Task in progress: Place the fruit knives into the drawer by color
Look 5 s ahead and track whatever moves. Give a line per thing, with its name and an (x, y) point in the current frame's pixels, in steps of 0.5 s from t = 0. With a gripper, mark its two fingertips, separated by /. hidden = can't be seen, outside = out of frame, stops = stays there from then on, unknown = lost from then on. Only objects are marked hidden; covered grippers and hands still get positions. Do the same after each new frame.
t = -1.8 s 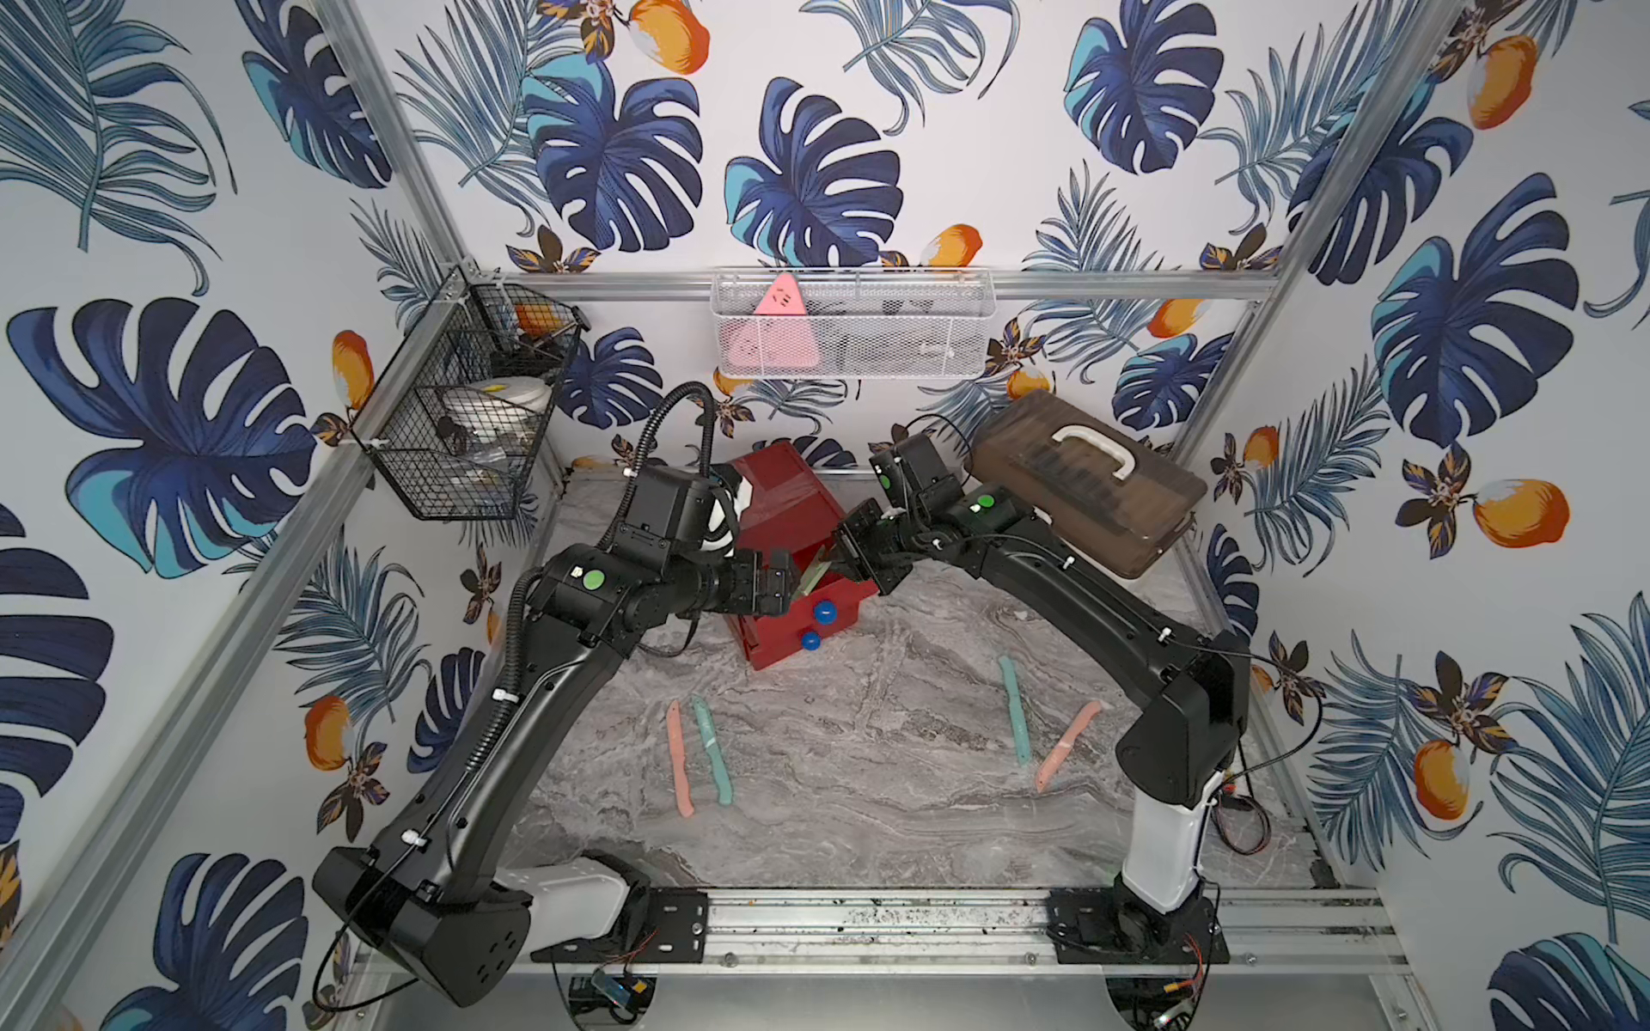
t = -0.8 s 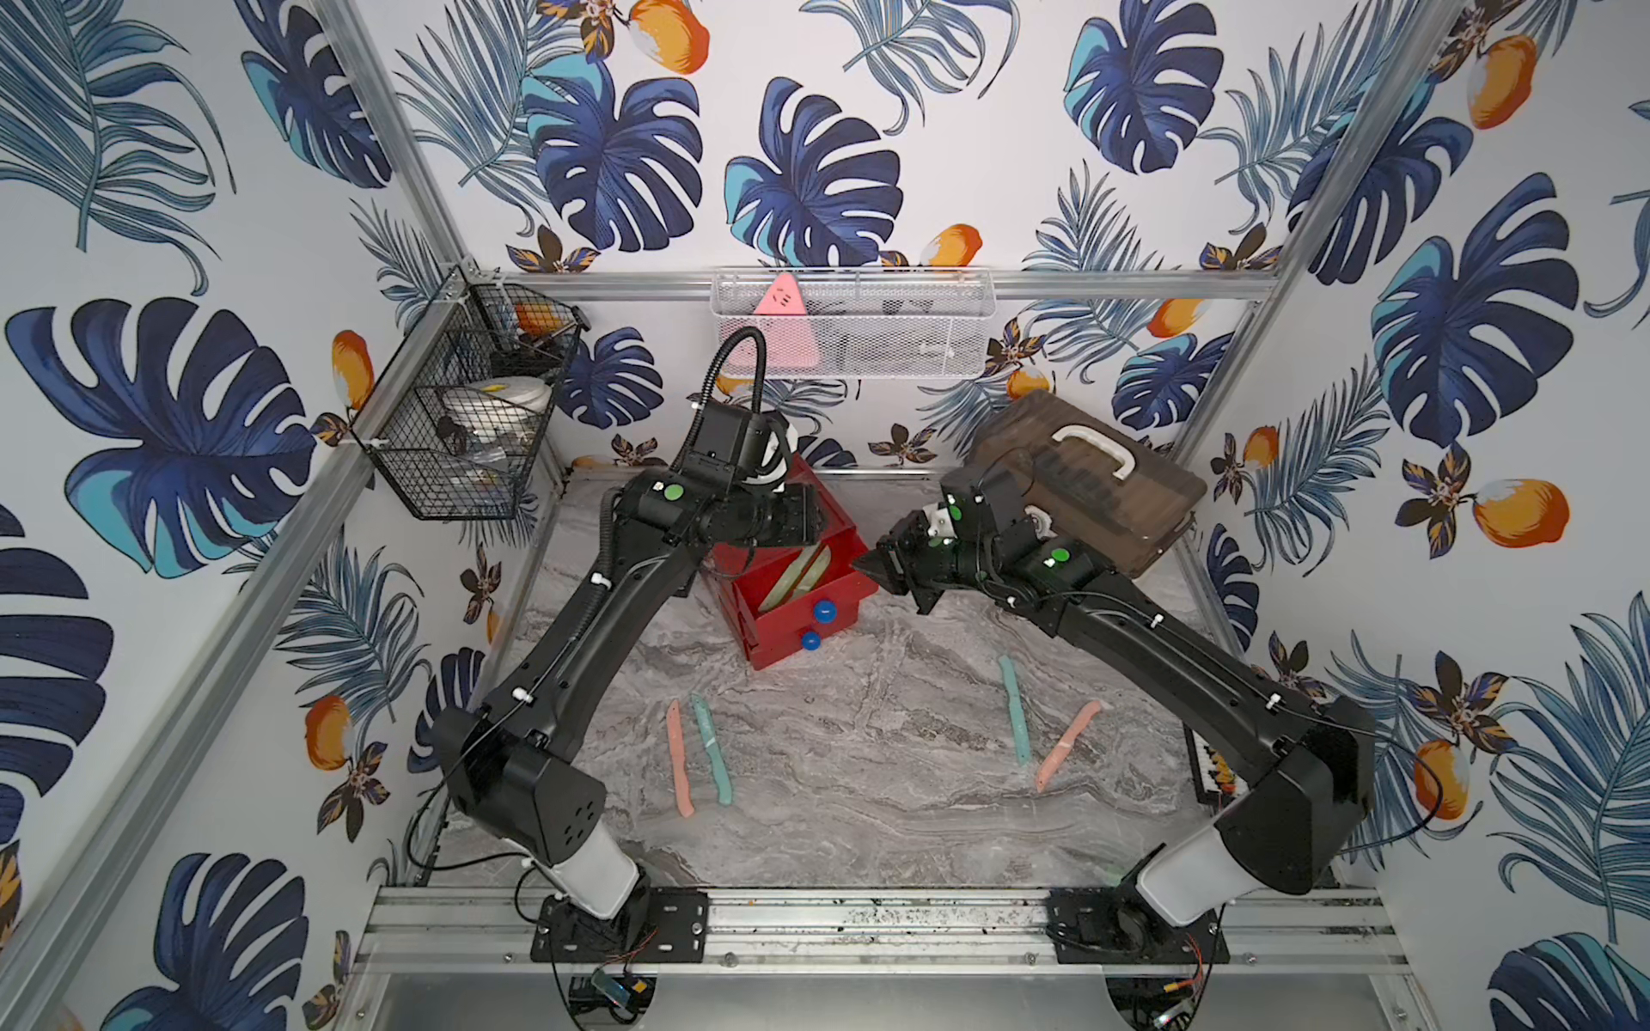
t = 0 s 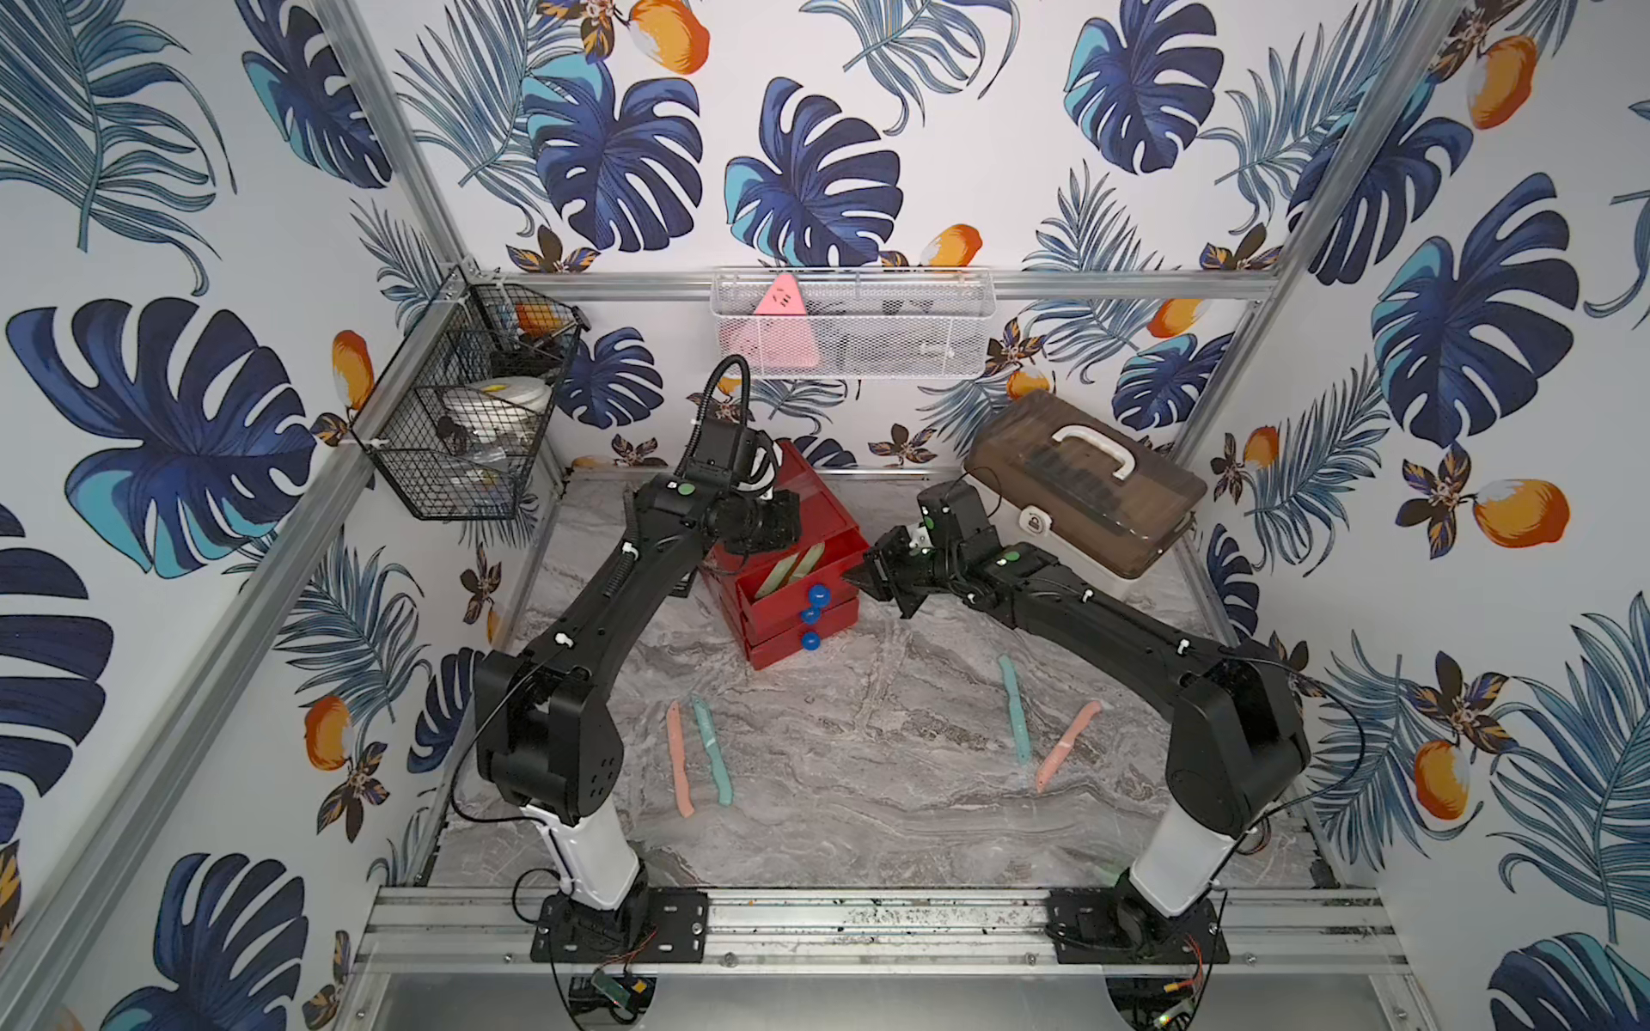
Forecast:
robot's right gripper: (844, 574)/(845, 576) (822, 567)/(822, 569) (823, 595)/(839, 633) (805, 603)/(814, 629) (796, 604)/(800, 616) (813, 626)/(817, 640) (809, 609)/(812, 634) (807, 602)/(810, 626) (808, 574)/(808, 597) stops

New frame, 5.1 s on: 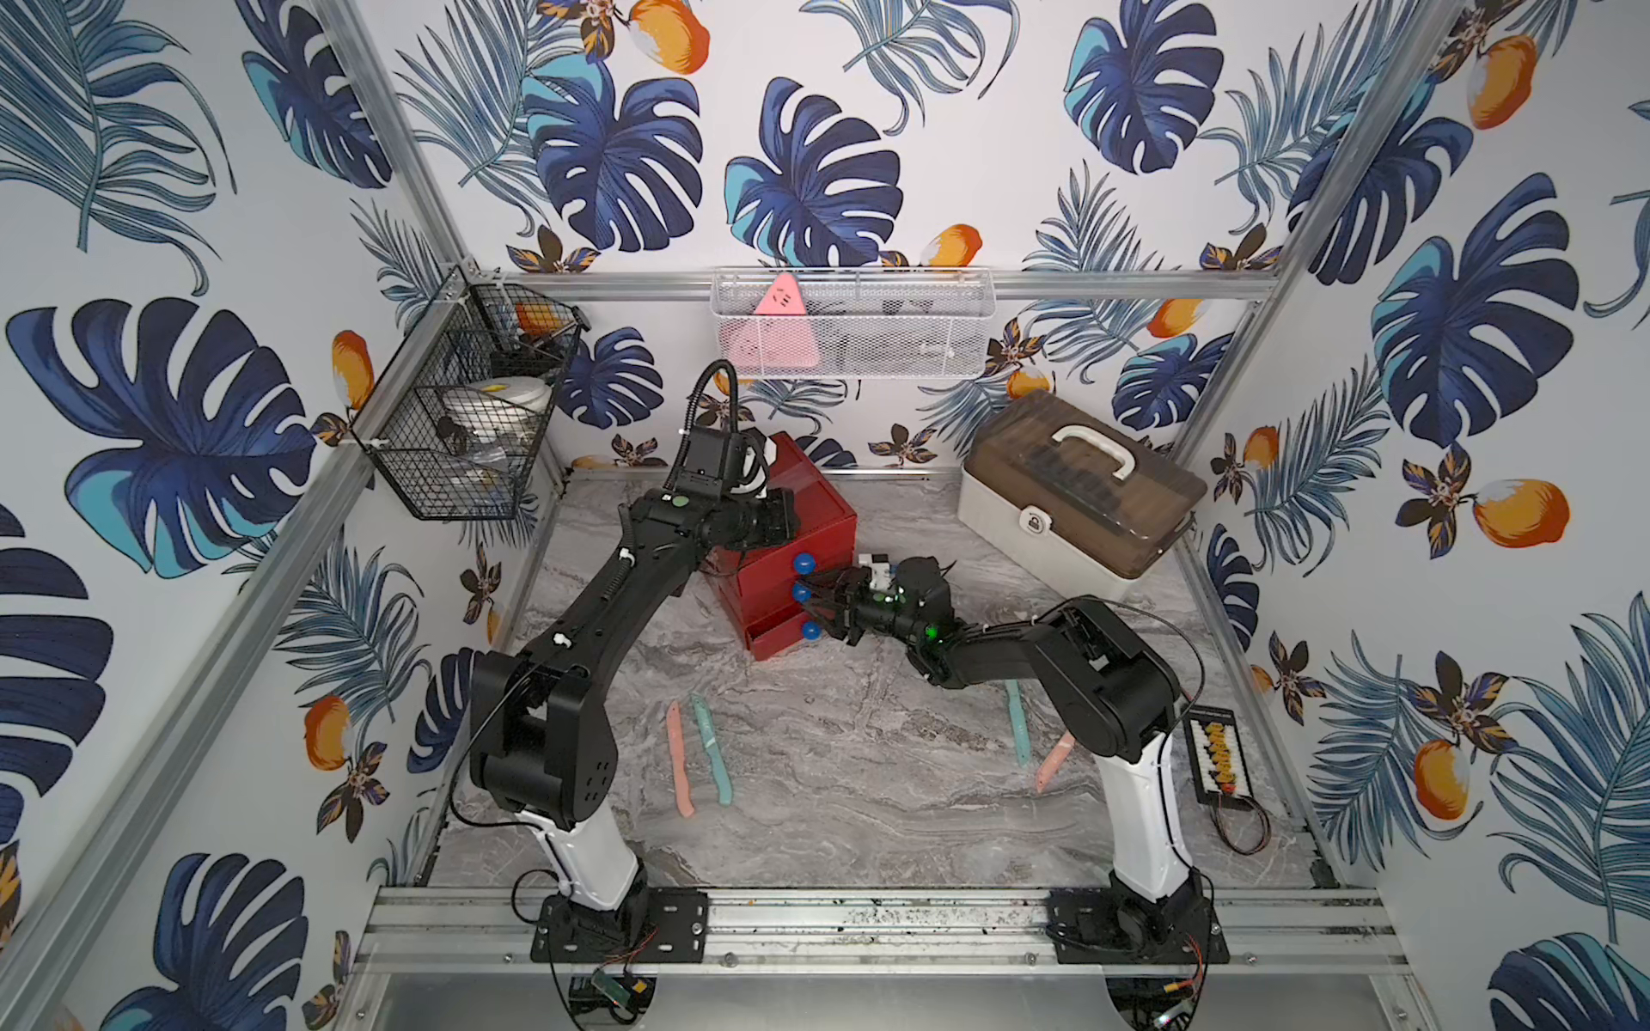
robot's left gripper: (796, 525)/(799, 524) (796, 521)/(798, 520) (796, 522)/(798, 521) (794, 521)/(796, 521) (775, 517)/(809, 510) (790, 511)/(850, 500) (800, 632)/(865, 640) (790, 668)/(855, 678) (790, 670)/(855, 680) stops
robot's right gripper: (800, 577)/(801, 600) (796, 579)/(797, 593) (812, 604)/(814, 619) (819, 616)/(821, 642) (836, 605)/(841, 649) (947, 586)/(983, 628) (1007, 683)/(1053, 693) (1008, 693)/(1041, 698) (1002, 697)/(1030, 702) stops

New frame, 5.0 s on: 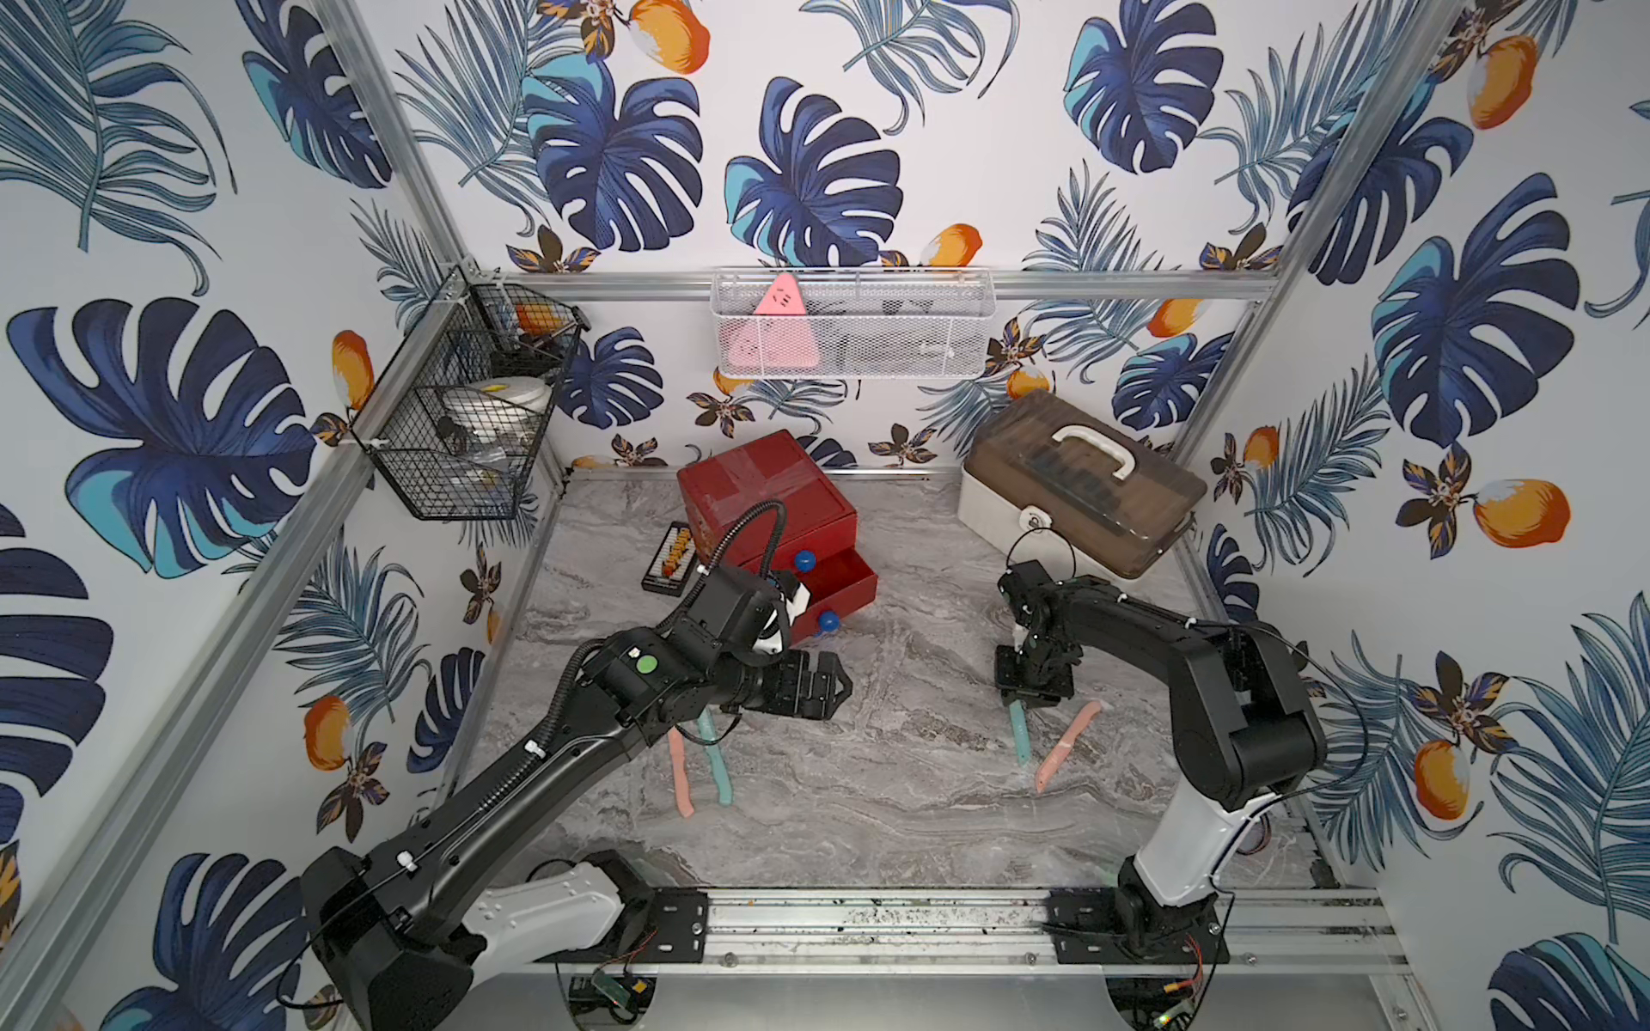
teal fruit knife: (1016, 706) (1016, 709) (1014, 698) (1011, 694) (1004, 693) (993, 695) (987, 697) (987, 695) (992, 674) (950, 624) (864, 549)
robot's left gripper: (787, 681)/(851, 689) (789, 685)/(853, 693) (824, 708)/(881, 716) (887, 724)/(935, 731) (940, 727)/(978, 734) (975, 720)/(1008, 729) (994, 718)/(1005, 720) (990, 717)/(993, 718) (990, 691)/(993, 692) (914, 643)/(918, 645) (839, 580)/(843, 584)
robot's right gripper: (1006, 702)/(1028, 705) (1012, 699)/(1020, 700) (1010, 677)/(1019, 678) (1008, 676)/(1017, 678) (1001, 674)/(1010, 676) (989, 675)/(997, 679) (982, 678)/(991, 682) (978, 669)/(991, 676) (970, 649)/(1016, 679) (964, 648)/(1004, 684) (959, 664)/(998, 705)

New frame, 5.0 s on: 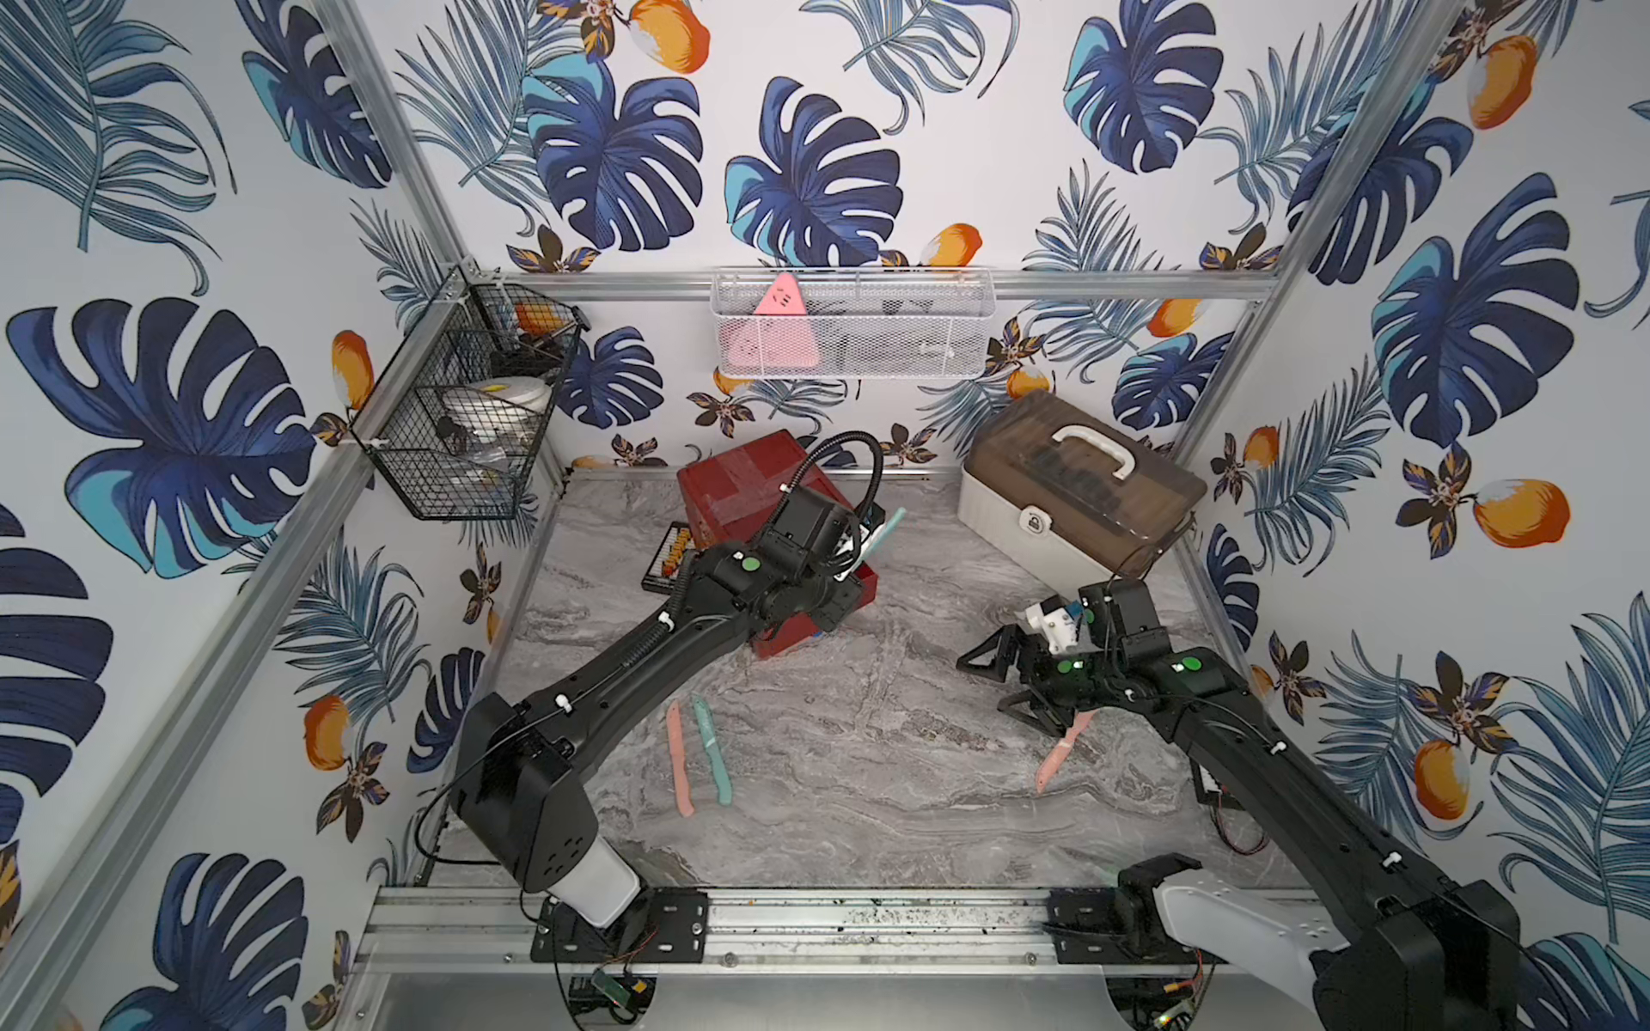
teal fruit knife: (864, 549) (836, 568) (821, 577) (813, 573) hidden hidden hidden hidden hidden hidden hidden
robot's left gripper: (839, 580)/(843, 584) (814, 577)/(817, 580) (800, 589)/(804, 593) (769, 555)/(810, 595) (769, 538)/(830, 572) (740, 611)/(809, 629) (716, 701)/(770, 699) (705, 760)/(740, 748) (705, 761)/(737, 748) (706, 763)/(722, 757) (709, 762)/(719, 758)
robot's right gripper: (959, 664)/(998, 705) (949, 638)/(980, 681) (948, 634)/(979, 678) (948, 628)/(979, 671) (945, 634)/(976, 675) (880, 680)/(922, 700) (837, 699)/(882, 709) (824, 709)/(870, 717) (825, 712)/(871, 720) stops

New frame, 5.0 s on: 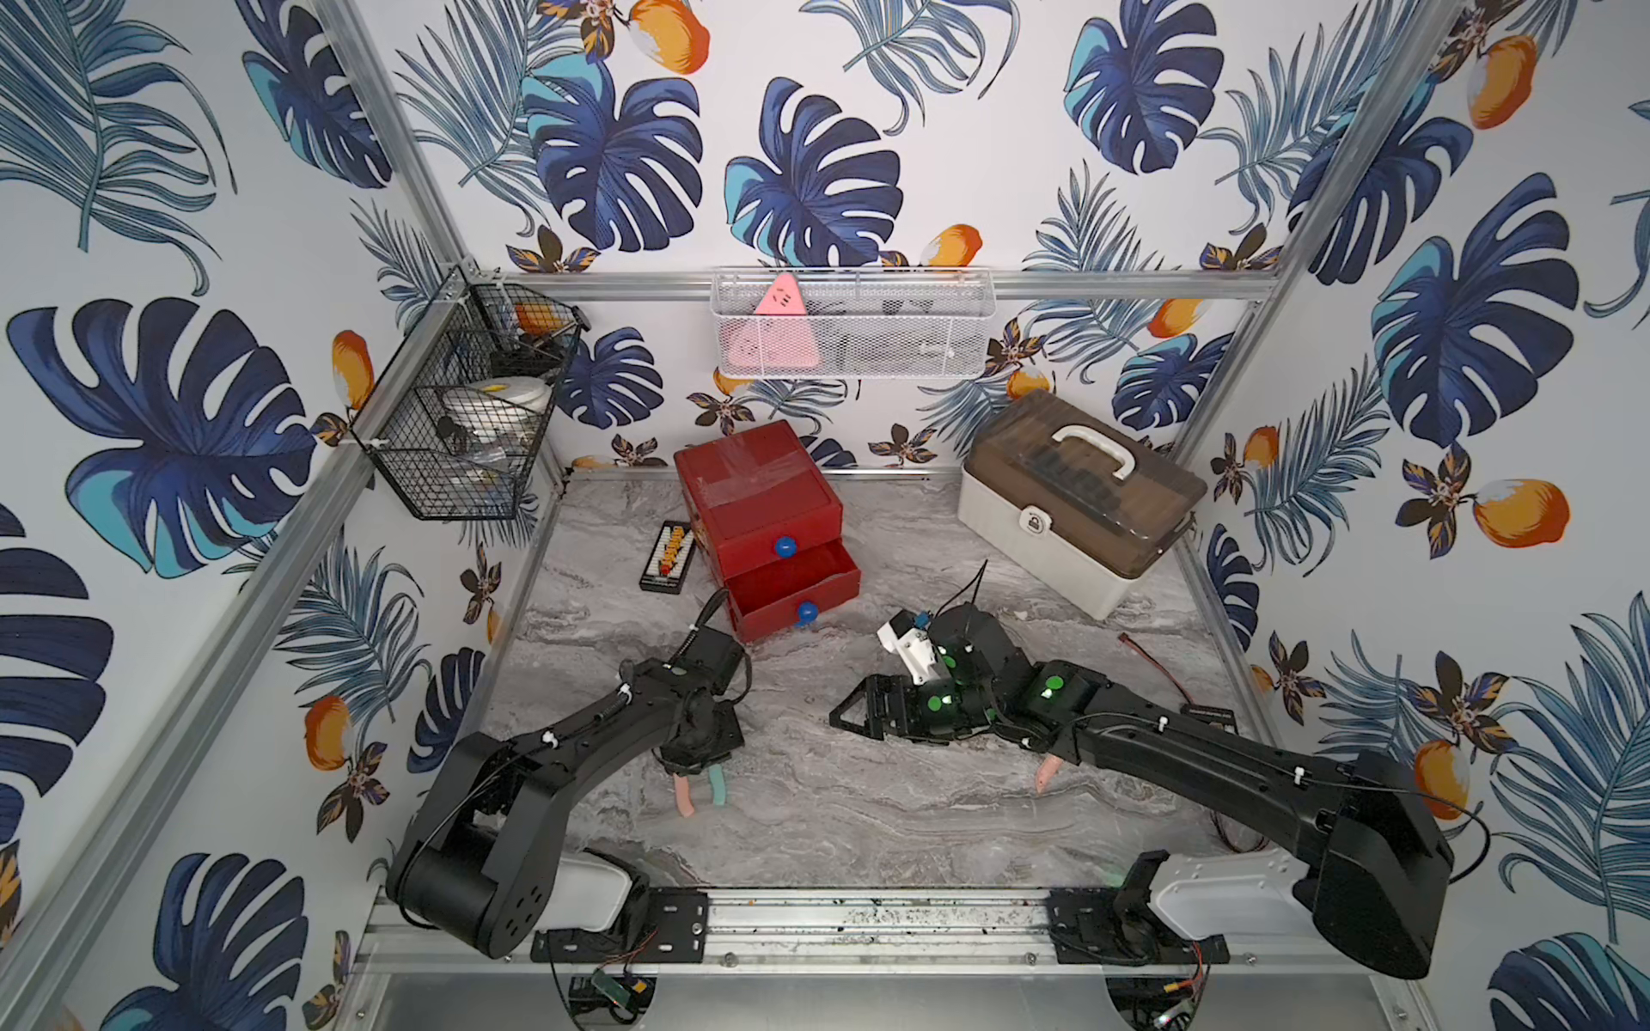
teal fruit knife: (712, 753) (727, 755) (765, 757) (795, 754) (810, 745) (814, 721) (809, 663) (797, 608) (786, 593) stops
robot's left gripper: (709, 762)/(719, 758) (723, 758)/(733, 755) (761, 754)/(771, 752) (795, 754)/(804, 753) (811, 742)/(820, 741) (772, 736)/(839, 735) (768, 704)/(834, 721) (701, 674)/(775, 694) (654, 651)/(734, 657) (671, 649)/(747, 659) (677, 651)/(751, 661)
robot's right gripper: (832, 719)/(878, 726) (823, 720)/(870, 730) (801, 702)/(844, 722) (787, 709)/(816, 725) (793, 709)/(804, 715) (801, 693)/(804, 694) (810, 617)/(814, 620) (807, 577)/(810, 581) (803, 573)/(805, 578) (795, 578)/(797, 583) (784, 558)/(793, 579)

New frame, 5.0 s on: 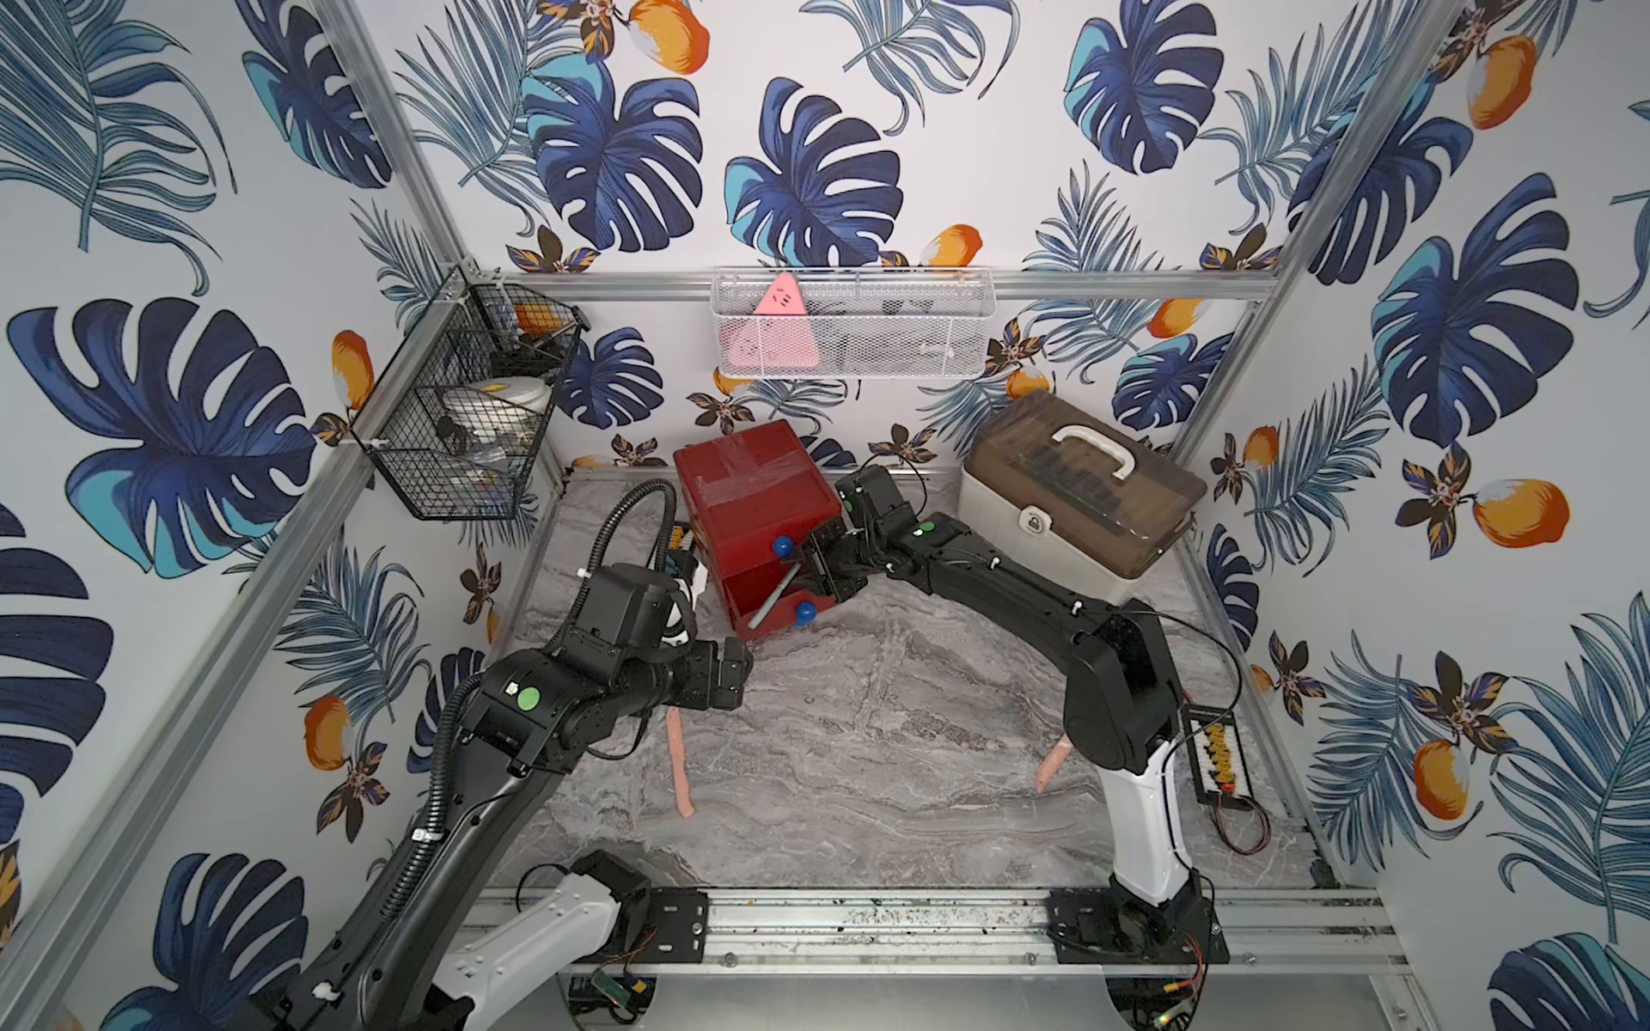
robot's left gripper: (677, 651)/(751, 661) (684, 636)/(758, 647) (725, 557)/(791, 563) (778, 507)/(781, 507) (770, 502)/(772, 501) (771, 496)/(773, 496) (771, 497)/(773, 496) (767, 497)/(770, 497) (753, 474)/(755, 474) (672, 531)/(733, 509) (670, 536)/(701, 515)
robot's right gripper: (784, 558)/(793, 579) (784, 548)/(793, 571) (821, 585)/(823, 588) (840, 597)/(841, 600) (833, 597)/(833, 599) (817, 582)/(817, 584) (801, 573)/(801, 575) (796, 562)/(796, 564) (838, 537)/(844, 592) (867, 539)/(867, 540) (836, 523)/(837, 525)

